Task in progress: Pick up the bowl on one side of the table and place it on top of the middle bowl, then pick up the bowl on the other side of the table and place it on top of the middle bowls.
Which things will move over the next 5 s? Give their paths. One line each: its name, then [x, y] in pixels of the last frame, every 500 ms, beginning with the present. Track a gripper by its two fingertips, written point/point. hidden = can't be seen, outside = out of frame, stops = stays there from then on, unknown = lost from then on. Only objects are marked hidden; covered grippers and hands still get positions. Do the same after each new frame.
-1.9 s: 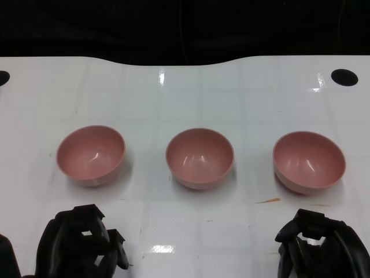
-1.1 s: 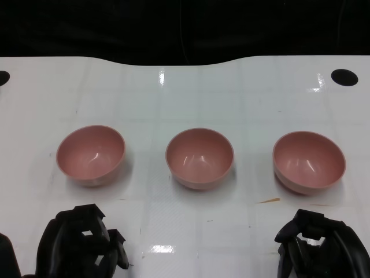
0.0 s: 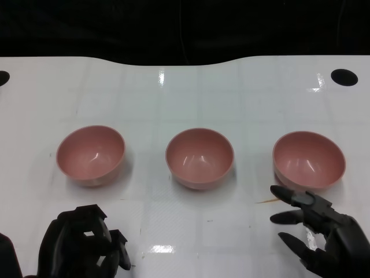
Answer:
pink bowl: [309, 162] [309, 162] [309, 162] [309, 162] [310, 162] [311, 159] [312, 157] [310, 151] [298, 134] [280, 121] [252, 120]
right gripper: [278, 233]/[271, 188] [276, 223]/[283, 152] [278, 205]/[285, 136] [281, 191]/[285, 127] [286, 193]/[284, 139] [289, 191]/[285, 148] [292, 190]/[286, 158] [293, 186]/[285, 163] [281, 171]/[278, 152] [265, 161]/[265, 142] [244, 161]/[241, 142]

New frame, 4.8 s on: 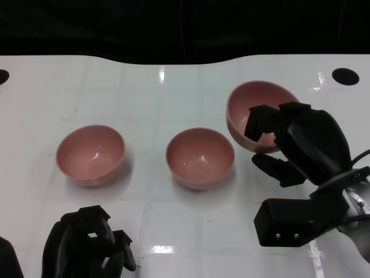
pink bowl: [264, 116] [235, 126] [206, 136] [202, 146] [201, 152] stops
left gripper: [121, 252]/[134, 270] [123, 253]/[135, 271] [124, 254]/[136, 272] [125, 255]/[137, 274] [126, 255]/[138, 274] [125, 255]/[137, 273] [123, 254]/[135, 272] [121, 253]/[133, 271] [118, 252]/[131, 270] [118, 251]/[133, 260] [127, 245]/[130, 196]
right gripper: [252, 158]/[251, 139] [231, 165]/[226, 145] [209, 172]/[201, 152] [205, 178]/[191, 159] [199, 183]/[180, 150] [201, 192]/[179, 143] [217, 209]/[196, 161] [233, 225]/[214, 179] [254, 223]/[238, 206] [274, 227]/[259, 227] [277, 228]/[262, 228]

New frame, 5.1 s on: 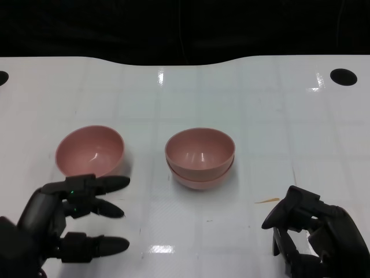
pink bowl: [91, 155] [91, 155] [91, 155] [91, 155] [91, 155] [88, 155] [89, 153] [100, 136] [123, 114] [157, 109] [182, 113]
left gripper: [129, 244]/[129, 181] [132, 209]/[121, 141] [128, 201]/[113, 123] [117, 199]/[111, 136] [106, 198]/[109, 149] [100, 194]/[107, 159] [106, 186]/[109, 159] [119, 170]/[119, 144] [139, 152]/[137, 124] [165, 147]/[161, 118] [180, 151]/[181, 120]

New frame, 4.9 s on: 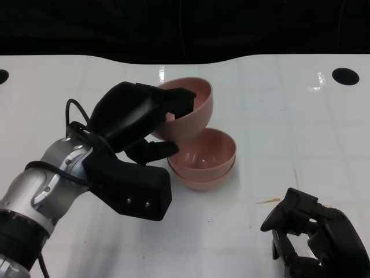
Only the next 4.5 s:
pink bowl: [179, 109] [191, 127] [202, 144] [199, 150] stops
left gripper: [179, 149]/[178, 118] [183, 158]/[192, 130] [187, 168]/[206, 143] [191, 176]/[221, 130] [191, 181]/[219, 117] [177, 193]/[202, 129] [158, 207]/[181, 165] [131, 219]/[158, 220] [119, 239]/[140, 253] [114, 257]/[128, 276]

